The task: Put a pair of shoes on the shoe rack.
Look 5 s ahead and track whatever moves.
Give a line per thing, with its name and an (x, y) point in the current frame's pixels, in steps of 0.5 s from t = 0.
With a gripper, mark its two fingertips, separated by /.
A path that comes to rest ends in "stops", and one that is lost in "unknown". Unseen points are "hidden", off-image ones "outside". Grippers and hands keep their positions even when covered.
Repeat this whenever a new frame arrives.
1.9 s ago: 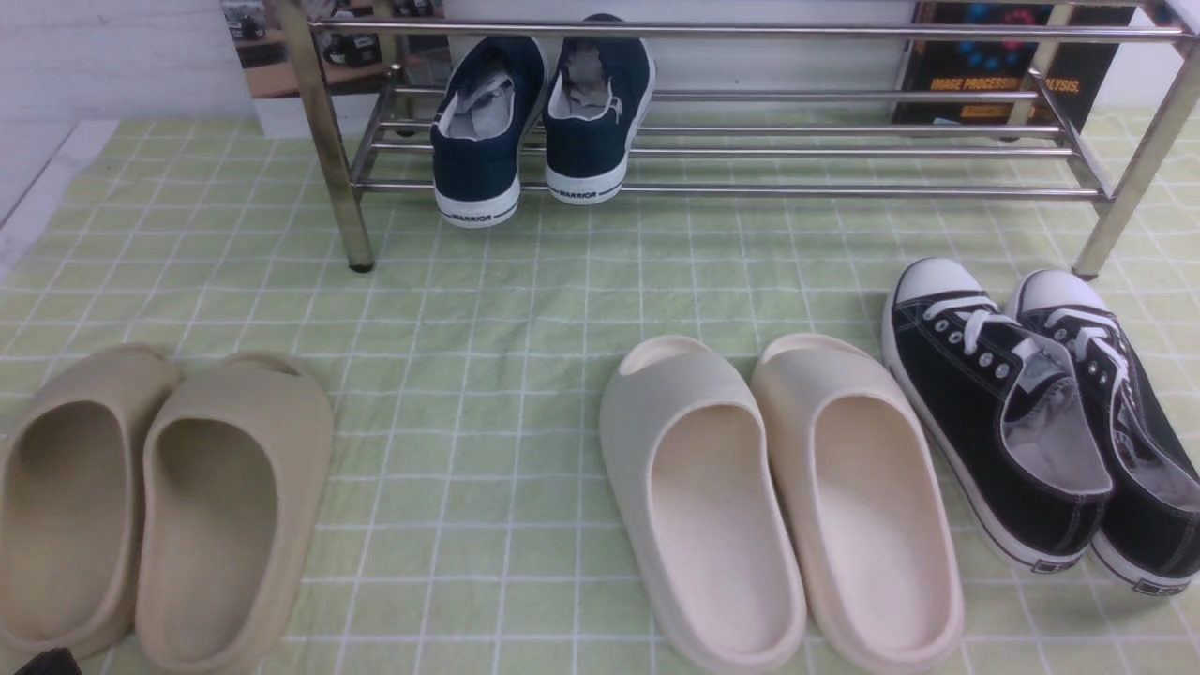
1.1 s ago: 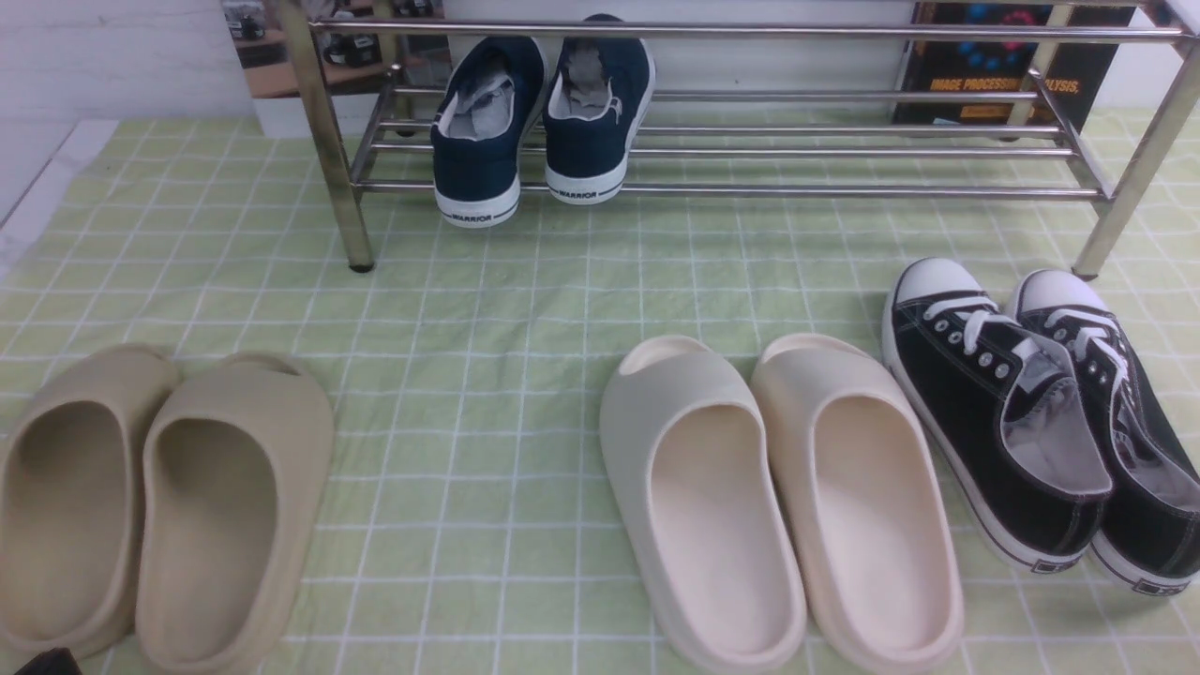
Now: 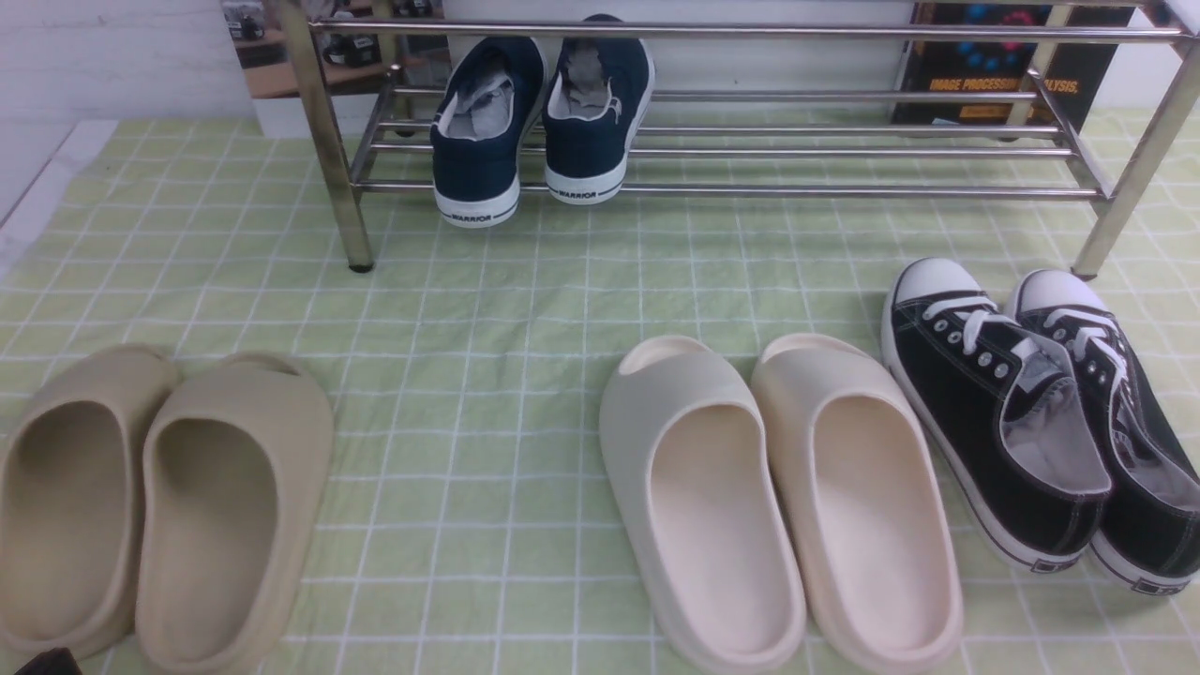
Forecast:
black canvas sneaker: (992, 414) (992, 414) (992, 414) (992, 414) (992, 414) (1003, 392) (980, 245) (946, 210) (913, 210) (966, 215) (977, 208)
robot's right gripper: outside outside outside (1164, 548)/(1165, 547) (1014, 461)/(1069, 440) (994, 507)/(999, 505) (969, 311)/(972, 310) (867, 323)/(870, 322) (856, 302)/(859, 301) (949, 257)/(954, 256) (957, 305)/(962, 303)

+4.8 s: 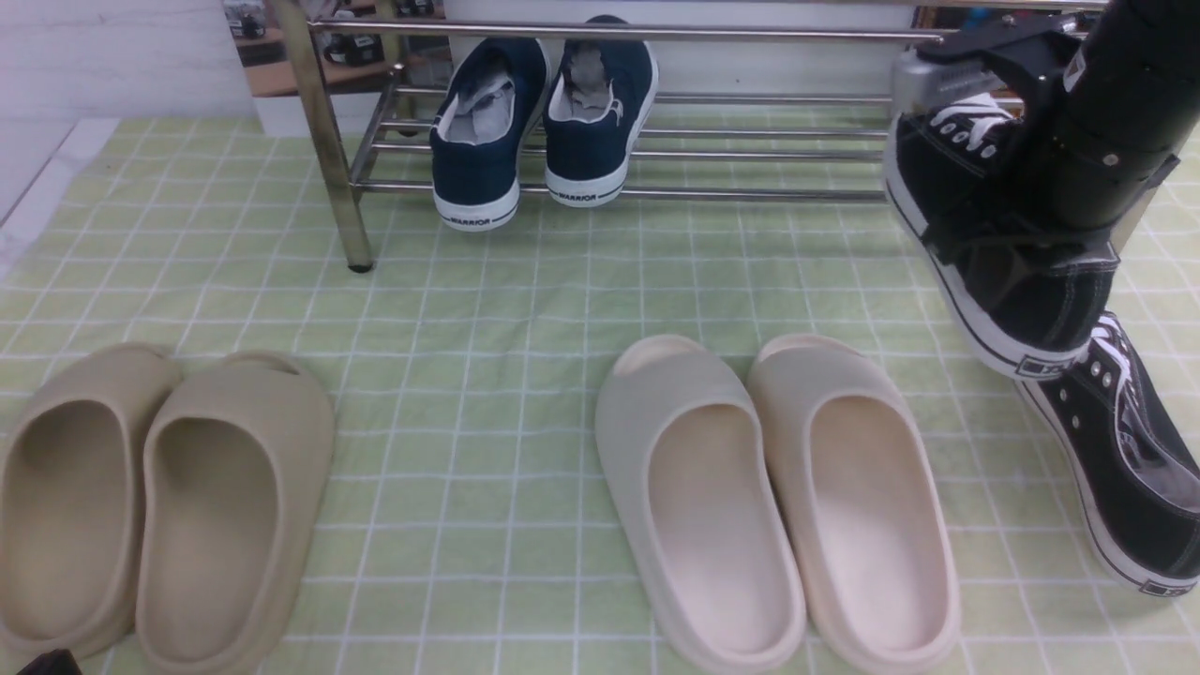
black canvas sneaker: (998, 217) (945, 195) (848, 139) (840, 139) (835, 145) stops
black canvas sneaker: (1112, 429) (1112, 429) (1112, 429) (1112, 429) (1112, 429) (1112, 429) (1112, 429) (1088, 315) (1031, 221) (973, 150) (942, 131)
robot's right gripper: (971, 297)/(976, 296) (931, 283)/(936, 280) (838, 208)/(842, 206) (806, 191)/(823, 185) (844, 120)/(918, 96) (1056, 401)/(1132, 379) (1067, 514)/(1123, 504) (1094, 424)/(1100, 422) (1028, 298)/(1034, 296) (950, 223)/(955, 221) (912, 187)/(919, 183)

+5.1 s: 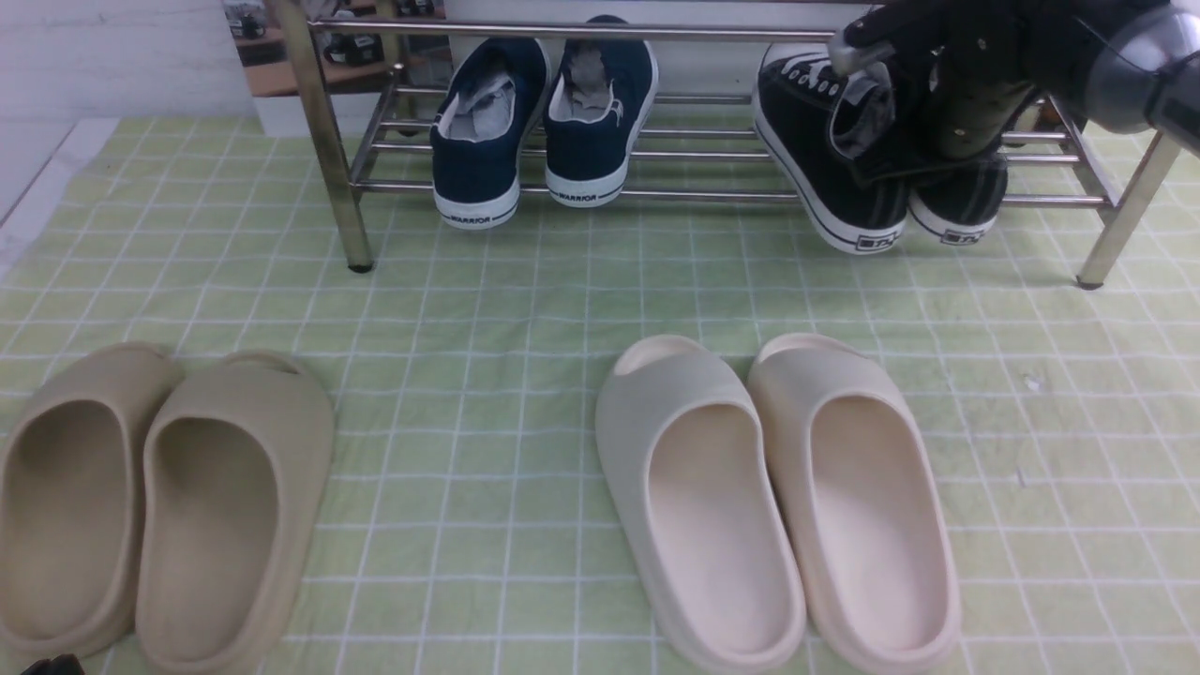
robot's right gripper: (905, 183)/(922, 174) (940, 184)/(1008, 155) (988, 105)/(1020, 93) (1075, 236)/(1082, 235) (999, 236)/(999, 236) (995, 206)/(995, 206) (1011, 172)/(1011, 172) (1126, 99)/(1127, 99) outside outside outside

